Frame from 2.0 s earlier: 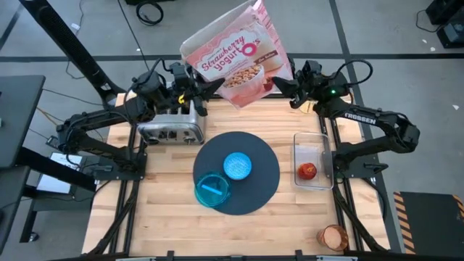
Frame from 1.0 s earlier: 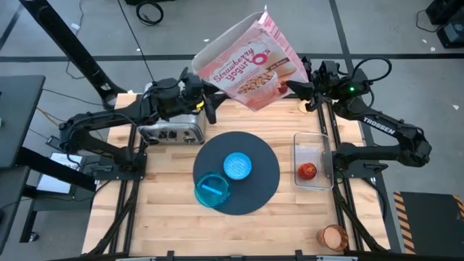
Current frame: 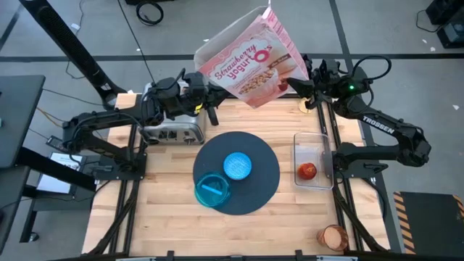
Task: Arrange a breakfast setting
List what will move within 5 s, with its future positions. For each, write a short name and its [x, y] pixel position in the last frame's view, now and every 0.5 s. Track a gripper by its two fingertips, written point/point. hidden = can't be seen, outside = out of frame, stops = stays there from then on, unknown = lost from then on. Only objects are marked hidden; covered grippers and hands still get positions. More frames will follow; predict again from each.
pink cereal bag: [252, 59] [254, 62] [267, 86] [278, 115] [282, 134] [283, 143] [281, 143] [279, 143] [277, 143] stops
robot's left gripper: [235, 90]/[235, 90] [232, 94]/[232, 94] [201, 113]/[202, 113] [202, 124]/[202, 124] [221, 145]/[221, 146] [234, 160]/[234, 161] [233, 163]/[233, 163] [227, 167]/[227, 168] [227, 167]/[227, 167] [227, 172]/[227, 172] [229, 171]/[229, 172]
robot's right gripper: [286, 79]/[284, 69] [290, 80]/[288, 70] [303, 98]/[299, 89] [311, 119]/[308, 111] [312, 134]/[309, 126] [311, 138]/[308, 128] [305, 138]/[302, 129] [301, 139]/[298, 129] stops

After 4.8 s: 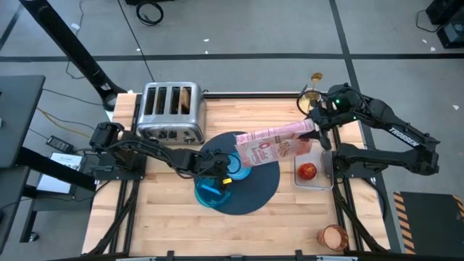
pink cereal bag: [274, 144] [273, 144] [271, 145] [270, 146] [269, 146] stops
robot's right gripper: [298, 137]/[296, 128] [296, 140]/[294, 130] [294, 138]/[292, 129] [293, 140]/[290, 130] [292, 139]/[289, 130] [291, 139]/[289, 129] [291, 139]/[288, 130] [292, 140]/[289, 131] [290, 139]/[287, 130] stops

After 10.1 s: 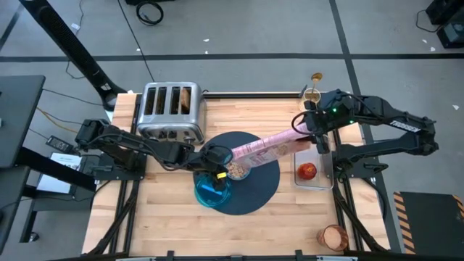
pink cereal bag: [270, 148] [275, 148] [281, 146] [287, 137] [296, 114] [294, 90] [270, 74] [249, 75] [243, 74] [242, 71] [236, 63]
robot's left gripper: [228, 171]/[228, 171] [233, 169]/[233, 169] [242, 167]/[242, 167] [246, 149]/[246, 149] [231, 128]/[231, 128] [229, 117]/[230, 126] [231, 98]/[236, 117] [233, 91]/[237, 109] [231, 87]/[233, 94] [232, 90]/[232, 93] [226, 79]/[227, 82]
robot's right gripper: [295, 141]/[292, 131] [296, 144]/[294, 135] [304, 144]/[303, 134] [311, 140]/[310, 130] [321, 127]/[320, 116] [326, 108]/[323, 97] [300, 99]/[298, 89] [282, 99]/[280, 90] [277, 98]/[276, 89] [276, 98]/[276, 87] [283, 103]/[287, 83]

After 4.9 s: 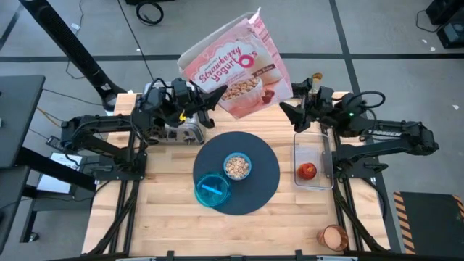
pink cereal bag: [236, 65] [236, 59] [246, 74] [254, 84] [256, 87] [254, 89] [251, 91] [249, 93] stops
robot's left gripper: [226, 81]/[227, 84] [225, 74]/[227, 77] [236, 87]/[238, 89] [241, 94]/[243, 96] [243, 95]/[245, 97] [242, 97]/[244, 99] [237, 100]/[241, 104] [234, 95]/[241, 103] [233, 88]/[241, 96] [235, 85]/[242, 92] [233, 82]/[242, 92]
robot's right gripper: [280, 103]/[282, 84] [297, 100]/[303, 82] [291, 102]/[297, 86] [287, 104]/[295, 86] [286, 104]/[294, 86] [281, 106]/[290, 88] stops

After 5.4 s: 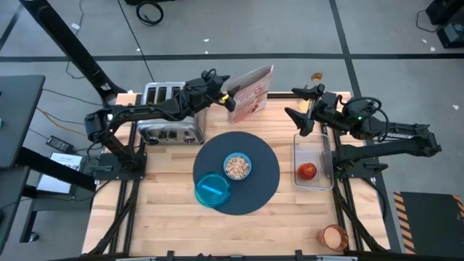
robot's left gripper: [230, 77]/[240, 86] [211, 63]/[222, 72] [174, 77]/[186, 80] [159, 90]/[171, 88] [168, 94]/[180, 92] [180, 97]/[190, 97] [181, 96]/[187, 95] [183, 97]/[188, 96] stops

